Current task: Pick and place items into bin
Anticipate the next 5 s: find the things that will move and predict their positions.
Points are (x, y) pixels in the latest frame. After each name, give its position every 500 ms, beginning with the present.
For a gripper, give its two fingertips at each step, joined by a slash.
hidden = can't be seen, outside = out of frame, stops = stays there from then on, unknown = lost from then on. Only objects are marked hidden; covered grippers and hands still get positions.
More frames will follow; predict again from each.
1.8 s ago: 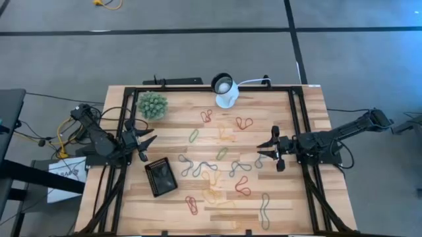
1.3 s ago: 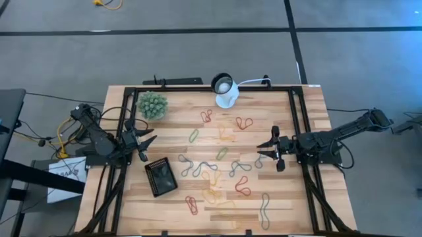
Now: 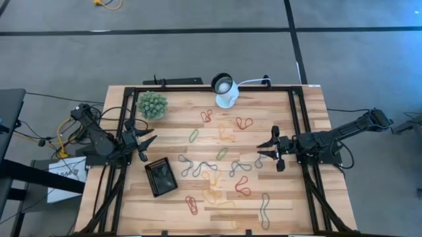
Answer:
robot's left gripper: (154, 130)/(157, 136) (154, 130)/(157, 136) (154, 130)/(157, 136) (154, 130)/(157, 136) (154, 130)/(157, 136) (154, 130)/(157, 136) (154, 129)/(157, 134) (154, 130)/(157, 136) (157, 148)/(157, 155) (153, 144)/(152, 151) (138, 114)/(140, 120)
robot's right gripper: (257, 151)/(256, 147) (257, 151)/(256, 147) (257, 151)/(256, 147) (257, 151)/(256, 147) (257, 151)/(256, 147) (257, 151)/(256, 147) (257, 151)/(256, 147) (260, 145)/(260, 140) (261, 132)/(262, 128) (258, 130)/(258, 126) (243, 133)/(244, 130)

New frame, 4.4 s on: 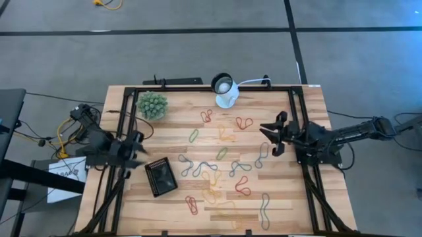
red rubber band: (245, 123) (245, 123) (245, 123) (245, 123) (245, 123) (217, 131) (190, 138) (173, 139) (169, 141) (168, 142) (168, 151)
robot's left gripper: (151, 153)/(149, 161) (139, 118)/(140, 124) (148, 126)/(149, 132) (148, 126)/(149, 132) (147, 125)/(148, 132) (147, 125)/(148, 131) (149, 133)/(149, 140) (161, 141)/(162, 147) (166, 139)/(168, 145) (168, 140)/(168, 144) (169, 145)/(169, 145)
robot's right gripper: (259, 129)/(260, 125) (245, 132)/(246, 128) (243, 130)/(244, 126) (242, 129)/(243, 126) (241, 132)/(241, 132) (222, 134)/(222, 134) (192, 140)/(192, 140) (173, 143)/(173, 143) (168, 145)/(168, 145) (168, 144)/(168, 143) (175, 145)/(175, 142)

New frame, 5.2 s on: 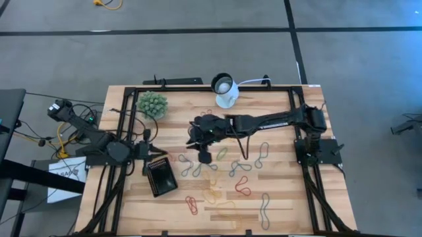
red rubber band: (167, 157) (163, 165) (158, 174) stops
robot's left gripper: (168, 154)/(168, 154) (164, 168)/(164, 168) (150, 171)/(150, 171) (157, 169)/(157, 170) (159, 166)/(160, 170) (170, 133)/(171, 136) (192, 106)/(194, 108) (207, 115)/(208, 117) (209, 115)/(210, 117) (207, 118)/(208, 119) (207, 120)/(207, 120)
robot's right gripper: (188, 148)/(188, 144) (212, 150)/(212, 146) (213, 146)/(213, 143) (214, 146)/(214, 142) (213, 145)/(213, 142) (230, 123)/(230, 119) (245, 113)/(246, 110) (243, 125)/(244, 122) stops

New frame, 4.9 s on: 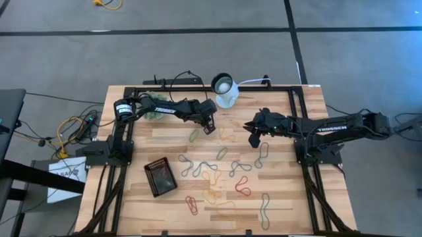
red rubber band: (206, 116) hidden hidden (164, 163) (160, 167) (160, 170) stops
robot's left gripper: (208, 119)/(208, 119) (204, 118)/(204, 118) (178, 134)/(178, 134) (161, 153)/(161, 153) (151, 160)/(151, 160) (156, 167)/(156, 167) (157, 165)/(157, 165) (156, 166)/(158, 169) (170, 159)/(171, 163) (175, 132)/(175, 136) (184, 127)/(184, 130)
robot's right gripper: (243, 127)/(244, 124) (243, 127)/(244, 124) (243, 127)/(244, 124) (243, 127)/(244, 124) (243, 127)/(244, 124) (243, 127)/(244, 124) (243, 127)/(244, 124) (243, 127)/(244, 125) (242, 144)/(243, 141) (247, 175)/(247, 171) (245, 186)/(244, 183)

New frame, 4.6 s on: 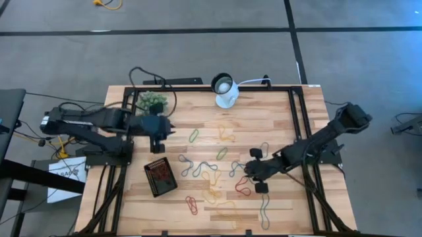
red rubber band: (243, 186) (243, 186) (243, 186) (240, 183) (214, 163) (176, 160) (160, 171) (161, 172) hidden hidden hidden
robot's left gripper: (175, 128)/(176, 131) (185, 125)/(185, 129) (185, 125)/(185, 128) (185, 125)/(185, 128) (179, 119)/(179, 123) (150, 99)/(151, 102) (140, 105)/(141, 108) (140, 105)/(141, 109) (145, 112)/(146, 115) (175, 140)/(175, 143) (186, 185)/(184, 188)
robot's right gripper: (245, 177)/(245, 174) (245, 187)/(244, 183) (244, 184)/(243, 181) (241, 184)/(241, 184) (216, 158)/(216, 158) (176, 158)/(176, 158) (160, 166)/(160, 166) (160, 170)/(159, 168) (161, 167)/(160, 163) (209, 127)/(208, 122) (249, 138)/(248, 133)

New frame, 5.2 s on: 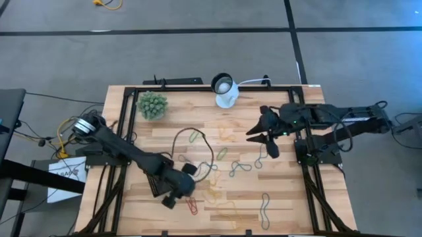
red rubber band: (192, 205) (192, 205) (192, 205) hidden hidden hidden (163, 170) stops
robot's left gripper: (191, 194)/(189, 197) (193, 199)/(191, 202) (192, 197)/(191, 199) (188, 203)/(188, 203) (173, 176)/(173, 176) (160, 166)/(160, 166) (156, 164)/(156, 164) (159, 164)/(161, 168) (158, 165)/(160, 168) (171, 154)/(173, 157) (174, 155)/(176, 158)
robot's right gripper: (246, 139)/(246, 134) (236, 148)/(236, 144) (235, 162)/(234, 157) (237, 169)/(237, 164) (240, 174)/(238, 169) (242, 179)/(241, 174) (242, 181)/(240, 176) (237, 183)/(236, 177) (239, 184)/(237, 179) (240, 171)/(239, 166) (263, 154)/(264, 150)

